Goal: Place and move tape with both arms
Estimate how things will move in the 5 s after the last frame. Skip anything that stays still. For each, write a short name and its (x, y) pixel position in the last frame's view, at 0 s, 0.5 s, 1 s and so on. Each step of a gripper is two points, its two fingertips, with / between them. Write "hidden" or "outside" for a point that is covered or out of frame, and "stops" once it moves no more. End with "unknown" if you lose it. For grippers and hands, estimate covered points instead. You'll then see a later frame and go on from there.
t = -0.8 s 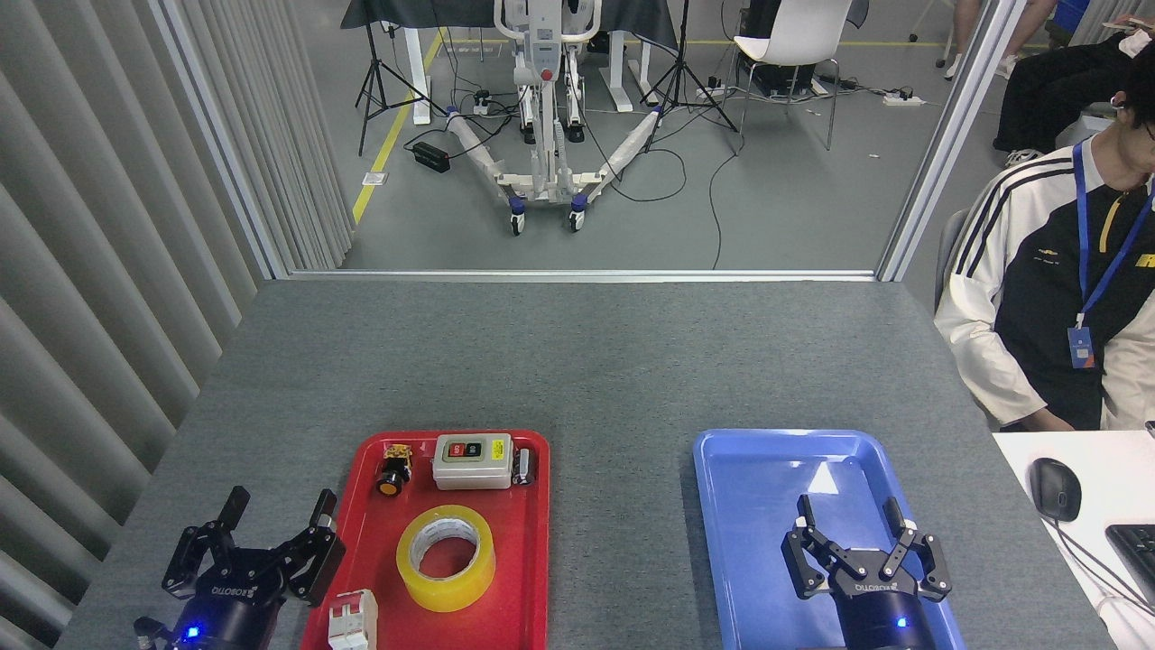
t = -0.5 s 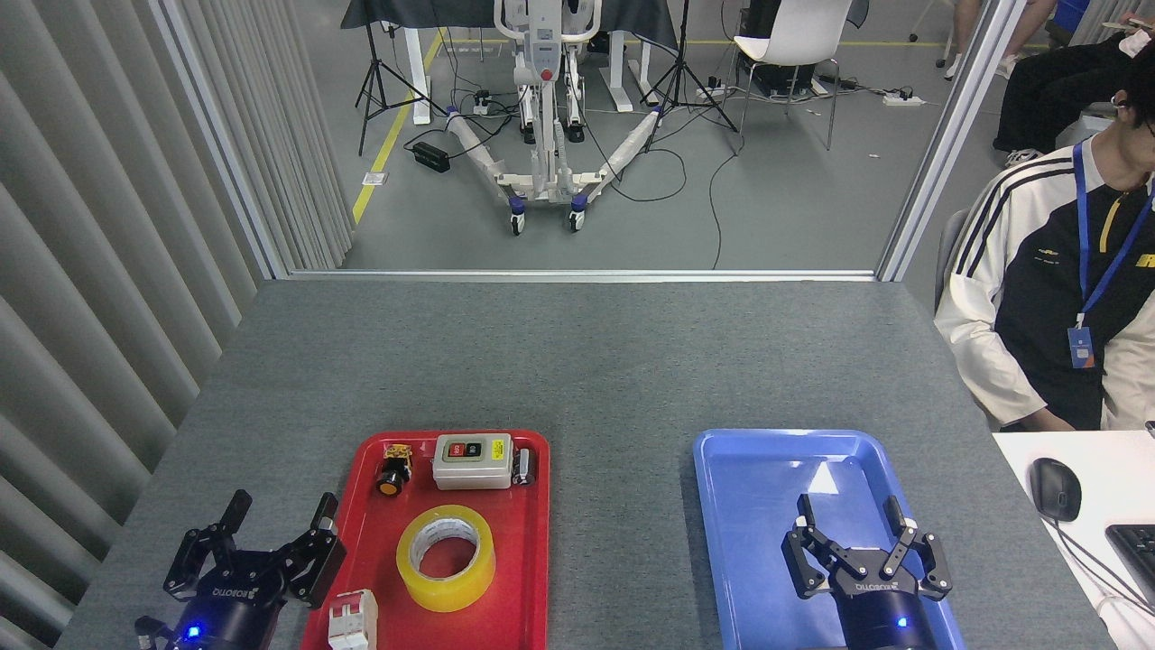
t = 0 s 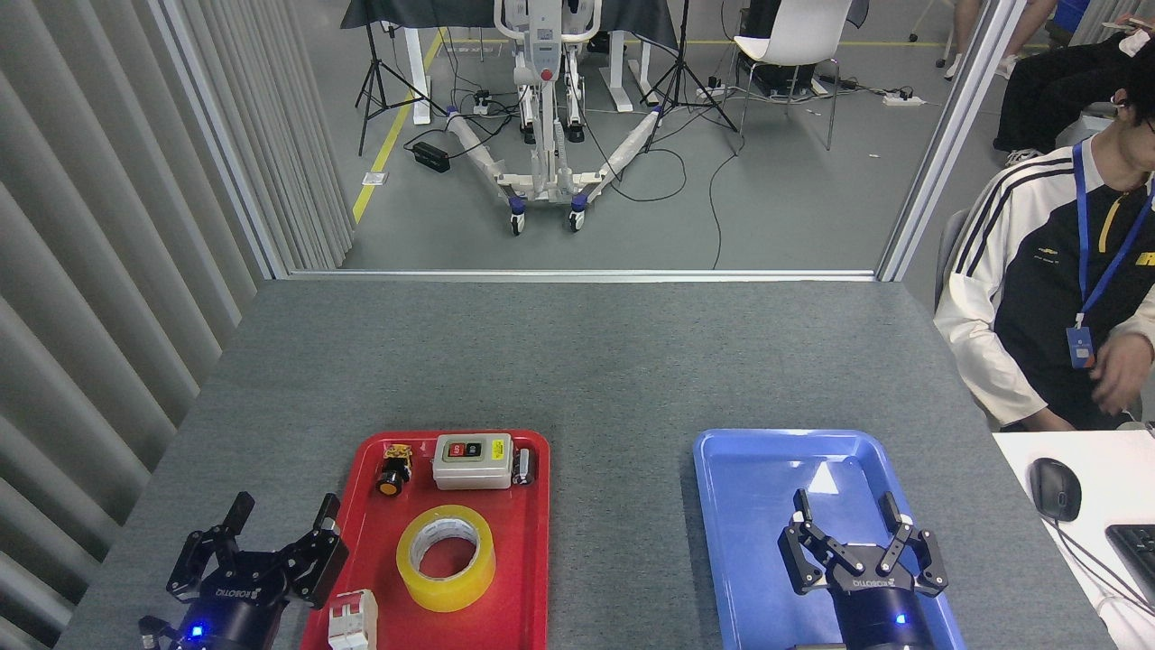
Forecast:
yellow tape roll: (446, 558) (446, 558) (446, 558) (446, 558) (446, 558) (473, 530) (515, 476) (607, 504) (673, 535) (699, 549) (709, 557)
robot's left gripper: (251, 491)/(329, 493) (263, 493)/(340, 495) (323, 484)/(391, 489) (386, 486)/(447, 502) (387, 515)/(447, 532) (411, 544)/(411, 544) (492, 450)/(492, 450) (600, 465)/(600, 465) (657, 502)/(657, 502) (681, 513)/(681, 513) (689, 522)/(689, 522)
robot's right gripper: (881, 493)/(802, 492) (881, 493)/(802, 491) (875, 495)/(796, 495) (866, 504)/(789, 506) (866, 508)/(788, 510) (857, 512)/(780, 516) (858, 514)/(780, 518) (877, 499)/(799, 510) (881, 514)/(808, 541) (834, 554)/(783, 617) (753, 570)/(718, 628)

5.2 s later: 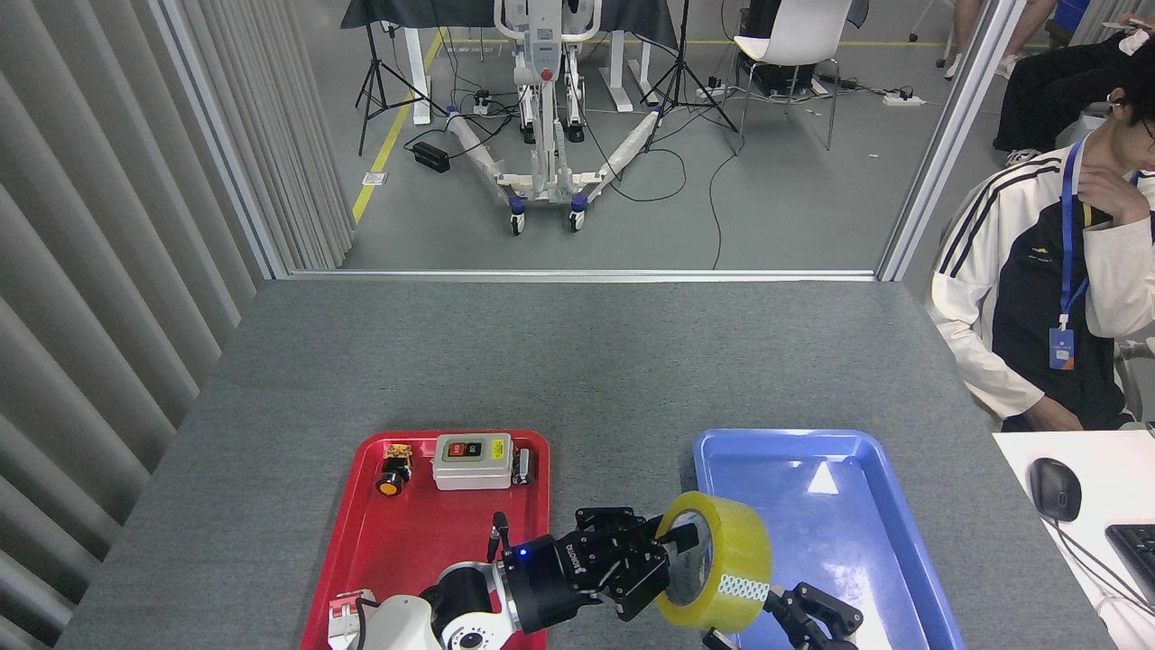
yellow tape roll: (713, 562) (718, 556) (760, 541) (854, 524) (849, 546) (837, 571) stops
robot's left gripper: (693, 523)/(693, 523) (697, 530)/(697, 530) (648, 500)/(685, 549) (424, 446)/(465, 468) (245, 484)/(323, 489) (248, 493)/(327, 495) (233, 493)/(315, 487) (238, 500)/(319, 495) (241, 500)/(323, 498) (255, 511)/(334, 511) (260, 508)/(338, 508)
robot's right gripper: (724, 589)/(714, 605) (719, 602)/(719, 602) (752, 582)/(752, 582) (831, 528)/(831, 528) (842, 542)/(790, 555) (904, 483)/(828, 487) (916, 486)/(834, 492) (920, 496)/(836, 497) (916, 504)/(832, 503) stops

